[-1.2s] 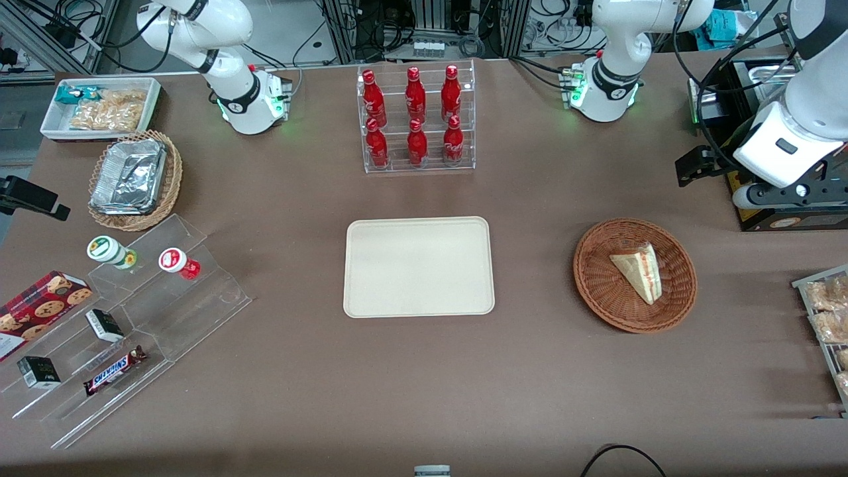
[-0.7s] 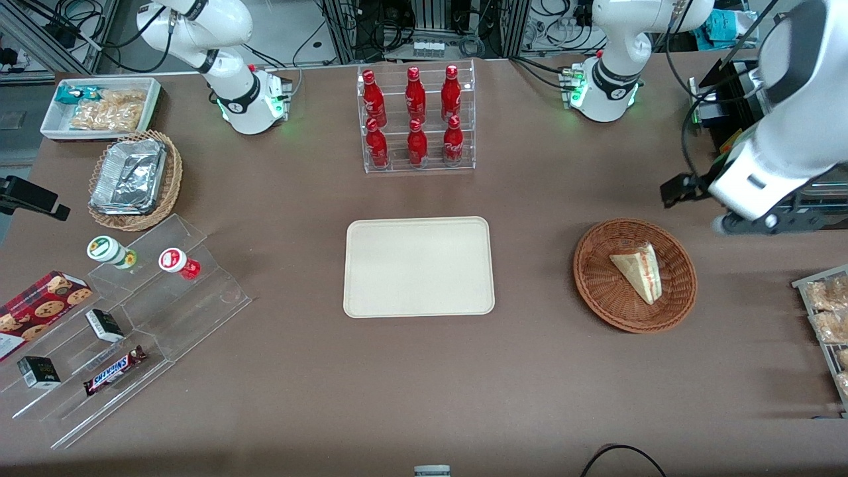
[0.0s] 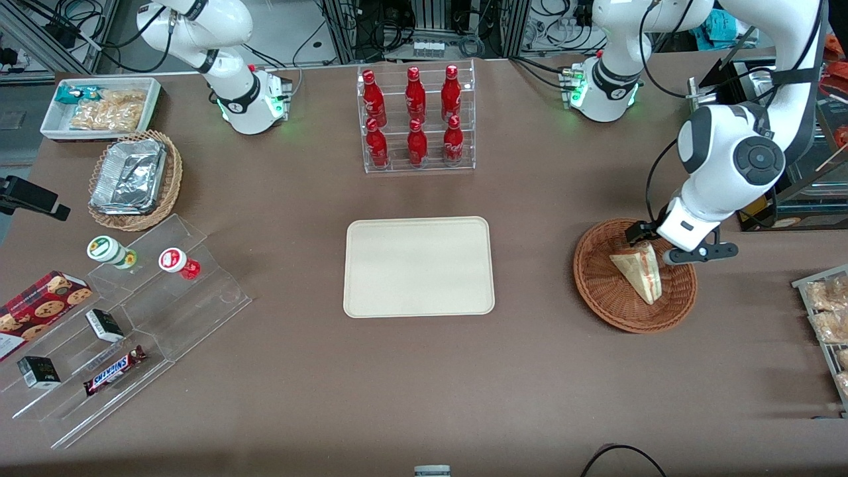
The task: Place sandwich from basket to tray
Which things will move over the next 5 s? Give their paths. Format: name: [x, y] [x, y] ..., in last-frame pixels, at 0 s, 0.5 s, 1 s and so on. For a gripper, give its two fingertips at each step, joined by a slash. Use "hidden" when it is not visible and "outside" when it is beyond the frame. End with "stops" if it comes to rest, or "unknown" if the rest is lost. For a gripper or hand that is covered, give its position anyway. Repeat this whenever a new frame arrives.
wrapped triangular sandwich: [640, 272] [640, 272] [639, 271] [623, 264] [590, 261] [503, 272] [439, 276] [423, 272] stops
gripper: [632, 244]/[671, 239] [639, 263]/[667, 243] [629, 268]/[652, 250] [638, 262]/[643, 259] [592, 243]/[598, 242] [499, 253]/[505, 252] [438, 261]/[443, 261] [418, 257]/[423, 256] [412, 256]/[426, 254] [412, 256]/[448, 249] [488, 266]/[527, 255]

